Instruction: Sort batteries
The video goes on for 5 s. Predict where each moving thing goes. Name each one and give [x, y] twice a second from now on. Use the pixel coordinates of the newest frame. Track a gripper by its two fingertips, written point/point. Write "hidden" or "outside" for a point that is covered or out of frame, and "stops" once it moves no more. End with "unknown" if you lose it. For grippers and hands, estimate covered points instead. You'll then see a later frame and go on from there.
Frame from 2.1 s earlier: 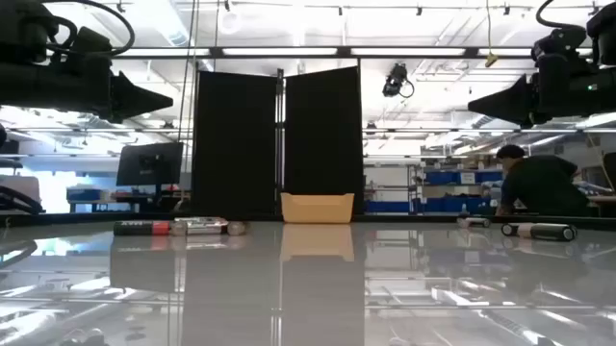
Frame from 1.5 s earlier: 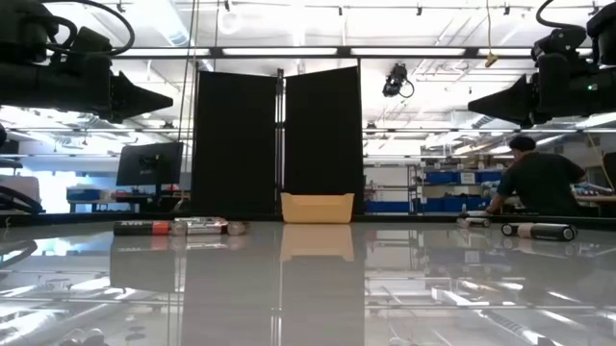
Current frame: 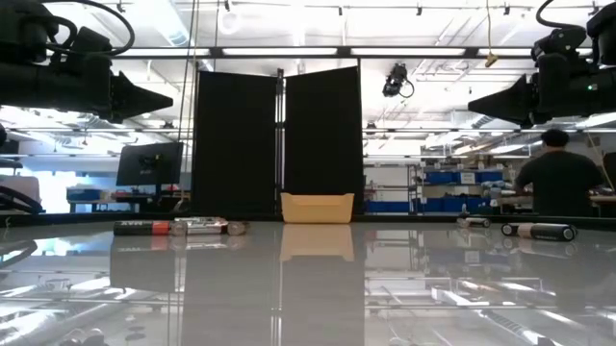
robot's left gripper: [174, 107]/[174, 107] [174, 106]/[174, 105] [174, 98]/[174, 98] [174, 98]/[174, 98] [174, 92]/[174, 92] [175, 108]/[175, 107] [175, 107]/[175, 107] [175, 101]/[175, 101] [175, 109]/[175, 109] [175, 116]/[175, 115] [175, 116]/[175, 116]
robot's right gripper: [468, 108]/[468, 108] [468, 102]/[468, 102] [465, 91]/[465, 91] [441, 94]/[441, 94] [401, 88]/[401, 88] [401, 108]/[402, 110] [418, 128]/[418, 131] [465, 143]/[461, 148] [506, 183]/[495, 184] [524, 210]/[507, 208] [529, 229]/[511, 224]

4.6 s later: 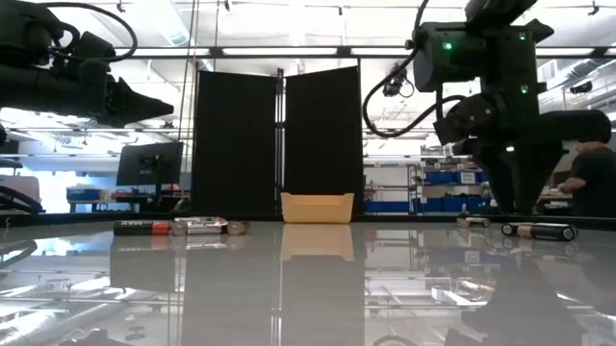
black battery with red end: [523, 230] [511, 229] [493, 225] [474, 191] hidden hidden hidden hidden hidden hidden hidden
robot's right gripper: [526, 214]/[509, 212] [525, 228]/[508, 224] [507, 235]/[496, 231] [465, 206]/[462, 205] [530, 88]/[527, 95] outside outside outside outside outside [507, 145]/[507, 145]

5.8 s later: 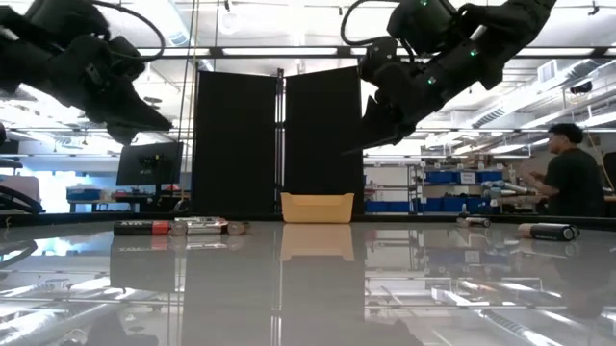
silver battery: [190, 221] [190, 221] [190, 221] [188, 221] [182, 220] [176, 219] hidden hidden hidden hidden hidden
robot's left gripper: [173, 134]/[172, 134] [183, 160]/[183, 158] [185, 203]/[186, 202] [190, 225]/[192, 225] [191, 233]/[192, 234] [181, 224]/[182, 224] [162, 141]/[161, 139] outside outside outside outside

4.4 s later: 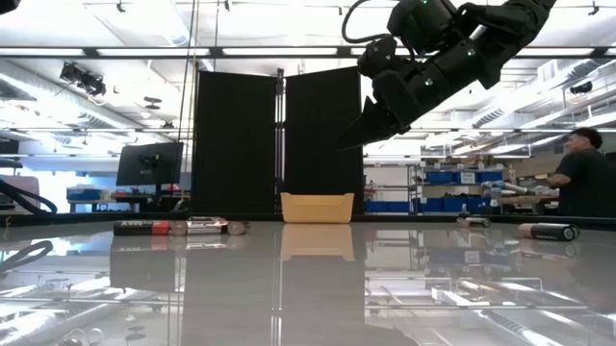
robot's left gripper: outside outside outside outside [155, 91]/[155, 91] [270, 100]/[270, 100] [338, 118]/[338, 117] [315, 134]/[315, 134] [281, 126]/[281, 126] [280, 129]/[280, 128] [280, 132]/[280, 131]
robot's right gripper: [337, 146]/[337, 146] [337, 146]/[338, 147] [337, 146]/[338, 147] [338, 146]/[338, 146] [364, 114]/[364, 114] [399, 139]/[399, 140] [406, 146]/[405, 146] [423, 179]/[426, 179] [445, 200]/[463, 201] [457, 222]/[475, 221] [462, 224]/[469, 223]

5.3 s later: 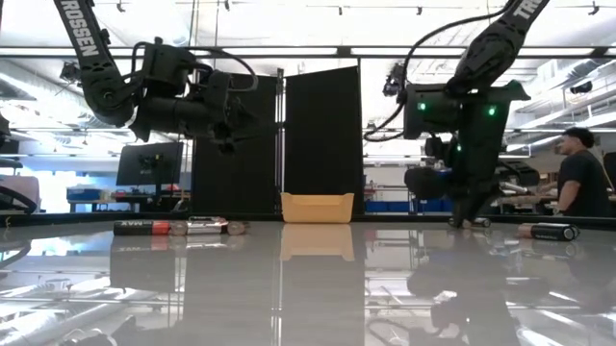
black battery with copper end: [461, 223] [389, 174] [336, 161] [321, 184] hidden hidden hidden hidden hidden hidden hidden
robot's left gripper: [280, 132]/[280, 131] [280, 128]/[280, 128] [282, 127]/[282, 127] [282, 126]/[282, 126] [282, 127]/[282, 126] [282, 127]/[282, 126] [282, 127]/[282, 126] [276, 116]/[276, 115] [258, 130]/[258, 130] [218, 157]/[218, 157] [124, 193]/[123, 191]
robot's right gripper: [460, 225]/[466, 225] [383, 160]/[387, 161] [333, 157]/[335, 157] [327, 200]/[328, 199] [331, 210]/[331, 209] [332, 214]/[332, 212] [324, 181]/[324, 180] [319, 162]/[319, 162] [327, 160]/[327, 160] [339, 171]/[339, 171] [339, 166]/[339, 166]

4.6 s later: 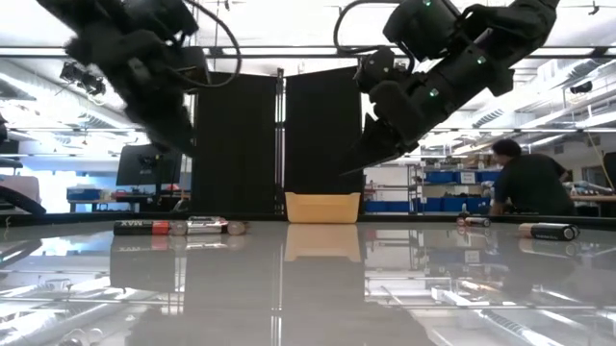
black and red MAX battery: [141, 228] [141, 228] [141, 228] [141, 228] [141, 228] [192, 144] [278, 76] [312, 61] [327, 46] [345, 36] [361, 36]
robot's left gripper: [196, 161]/[196, 161] [131, 196]/[129, 194] [142, 228]/[140, 227] [140, 241]/[139, 240] [133, 245]/[133, 244] [175, 159]/[175, 155] [291, 77]/[290, 72] [317, 67]/[316, 63] [326, 52]/[324, 47] [345, 42]/[344, 37] [365, 44]/[364, 39]
robot's right gripper: [340, 170]/[340, 170] [339, 166]/[339, 166] [339, 167]/[339, 167] [339, 167]/[339, 167] [339, 167]/[339, 167] [330, 152]/[330, 152] [333, 116]/[333, 118] [338, 59]/[341, 70] [341, 22]/[344, 42] [342, 15]/[345, 33] [343, 14]/[345, 24]

